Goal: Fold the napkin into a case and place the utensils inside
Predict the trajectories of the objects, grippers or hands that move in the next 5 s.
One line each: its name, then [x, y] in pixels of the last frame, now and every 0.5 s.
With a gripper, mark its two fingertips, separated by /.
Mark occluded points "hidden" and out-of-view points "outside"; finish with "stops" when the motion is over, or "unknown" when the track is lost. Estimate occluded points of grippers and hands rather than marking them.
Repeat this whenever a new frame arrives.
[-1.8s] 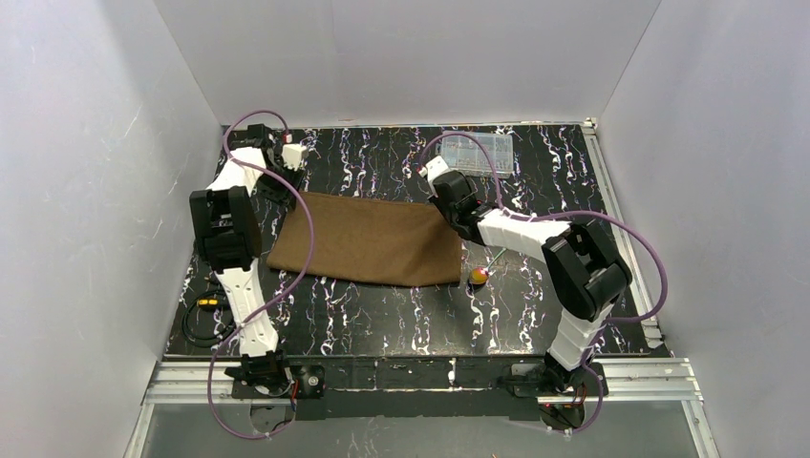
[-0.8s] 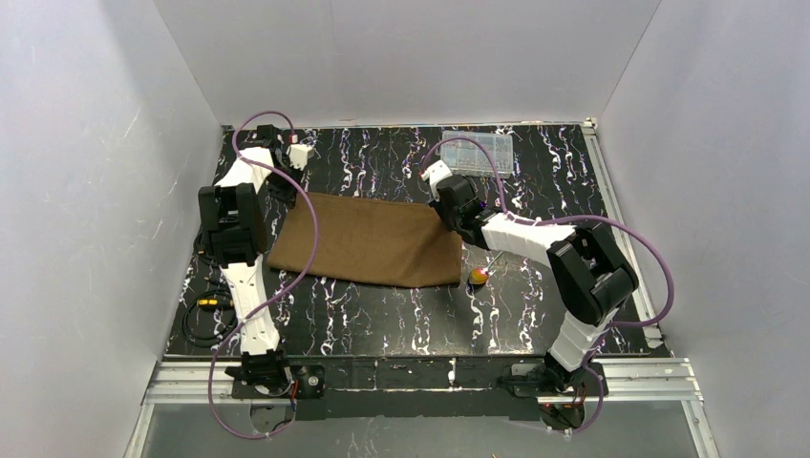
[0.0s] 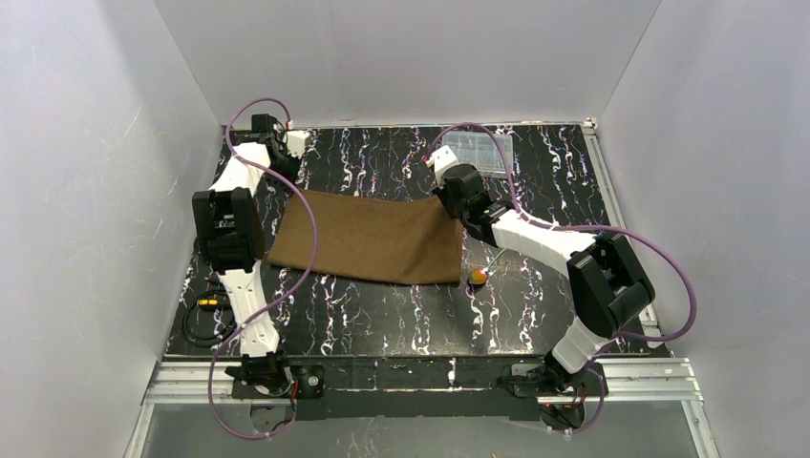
left gripper: [291, 191]/[296, 190] [290, 189]/[295, 188] [290, 189]/[296, 187] [309, 211]/[316, 209] [342, 249]/[348, 249] [345, 262]/[351, 262] [340, 266]/[347, 266] [340, 265]/[346, 265] [340, 258]/[346, 258] [348, 248]/[355, 248] [330, 255]/[336, 254]
right gripper: [435, 195]/[440, 197] [436, 194]/[441, 196] [434, 194]/[443, 204] [424, 218]/[434, 228] [411, 259]/[417, 262] [416, 270]/[422, 272] [434, 272]/[439, 274] [458, 272]/[463, 273] [454, 267]/[459, 268] [424, 261]/[429, 262] [425, 261]/[430, 263]

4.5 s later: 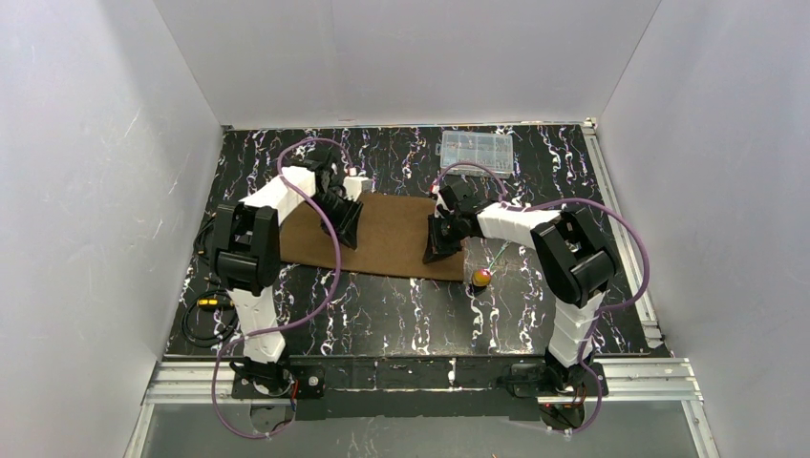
left gripper: [349, 248]/[356, 248] [328, 255]/[334, 254] [301, 259]/[307, 257] [272, 248]/[279, 246] [265, 233]/[274, 230] [268, 222]/[281, 220] [271, 213]/[291, 214] [275, 231]/[295, 233] [278, 241]/[298, 243] [279, 243]/[298, 246] [281, 246]/[300, 249]
right gripper: [424, 261]/[429, 262] [425, 261]/[430, 263] [425, 262]/[430, 263] [426, 260]/[432, 262] [445, 239]/[455, 240] [456, 216]/[470, 217] [449, 200]/[467, 203] [449, 226]/[468, 228] [451, 239]/[469, 241] [455, 240]/[470, 243] [459, 241]/[471, 244]

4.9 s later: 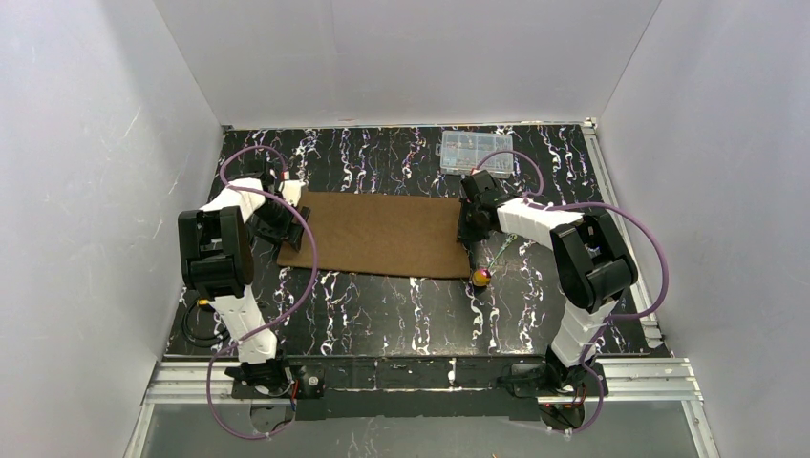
brown cloth napkin: [376, 235] [387, 235] [382, 234] [365, 234] [352, 235] [347, 235] [342, 234] stops
left gripper: [280, 245]/[299, 249] [294, 248]/[312, 250] [296, 250]/[314, 251] [287, 251]/[303, 251] [279, 251]/[292, 252] [279, 255]/[291, 256] [280, 256]/[291, 257] [271, 252]/[284, 251] [264, 248]/[278, 245] [267, 246]/[281, 242] [274, 244]/[289, 241]
right gripper: [458, 242]/[471, 245] [466, 234]/[474, 236] [446, 215]/[452, 218] [393, 215]/[400, 217] [348, 221]/[355, 223] [328, 223]/[334, 225] [312, 223]/[320, 225] [303, 219]/[317, 223] [327, 205]/[345, 210] [380, 191]/[394, 193] [381, 205]/[394, 208]

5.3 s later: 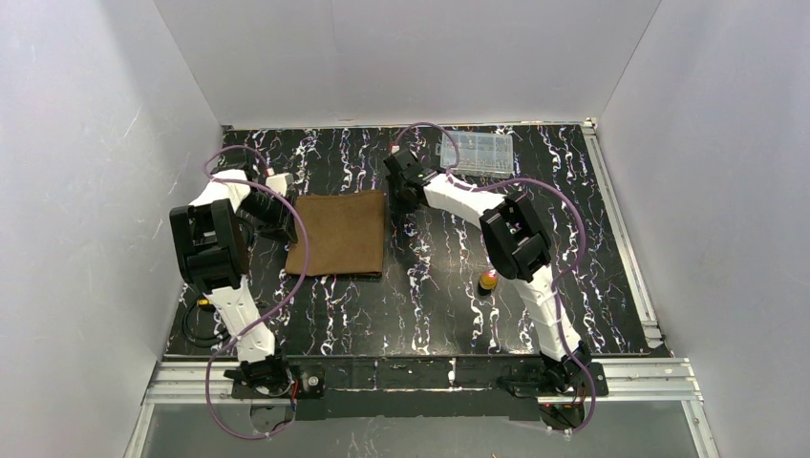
left gripper: [281, 242]/[296, 240] [282, 228]/[297, 225] [287, 220]/[300, 219] [297, 217]/[306, 216] [301, 217]/[309, 216] [295, 213]/[308, 213] [300, 220]/[317, 222] [306, 230]/[322, 232] [304, 231]/[319, 233] [302, 229]/[318, 231] [288, 214]/[309, 216]
right gripper: [390, 211]/[401, 214] [377, 204]/[391, 206] [375, 207]/[388, 209] [384, 211]/[395, 215] [379, 200]/[389, 203] [380, 199]/[388, 201] [384, 205]/[390, 207] [381, 227]/[387, 230] [379, 267]/[385, 270] [358, 214]/[366, 216] [369, 206]/[376, 208]

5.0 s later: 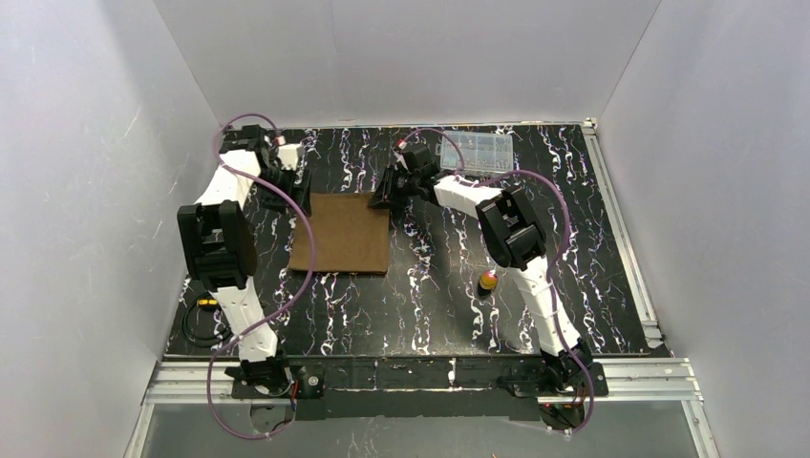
brown cloth napkin: [342, 233] [346, 234] [358, 236] [372, 239] [382, 245] stops
left gripper: [287, 213]/[309, 215] [281, 225]/[301, 228] [297, 239]/[314, 241] [312, 250]/[328, 253] [311, 227]/[329, 231] [317, 228]/[335, 230] [317, 221]/[333, 223] [317, 222]/[333, 225] [321, 222]/[333, 223] [325, 221]/[334, 221] [335, 218]/[342, 217]
right gripper: [370, 205]/[377, 207] [372, 207]/[386, 211] [382, 224]/[394, 227] [391, 244]/[401, 245] [397, 255]/[407, 255] [396, 247]/[406, 247] [394, 258]/[404, 257] [388, 262]/[398, 261] [383, 262]/[393, 262] stops

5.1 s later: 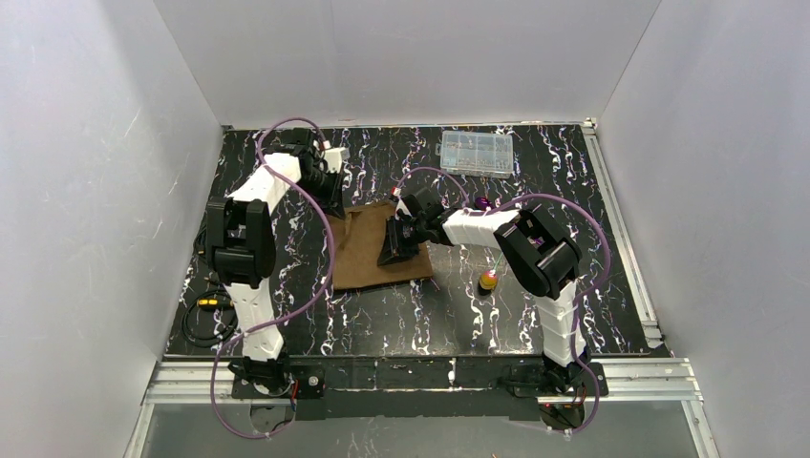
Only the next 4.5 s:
left gripper: [338, 218]/[344, 216] [353, 232]/[359, 231] [368, 246]/[374, 245] [382, 259]/[388, 259] [384, 260]/[394, 261] [376, 257]/[390, 259] [355, 251]/[371, 258] [360, 253]/[375, 260] [371, 259]/[384, 265] [382, 266]/[395, 273]
right gripper: [378, 263]/[389, 263] [388, 256]/[401, 260] [397, 249]/[413, 257] [400, 241]/[418, 253] [400, 247]/[413, 256] [399, 254]/[409, 260] [395, 257]/[408, 263] [400, 254]/[411, 262] [405, 255]/[415, 263] [411, 260]/[420, 267]

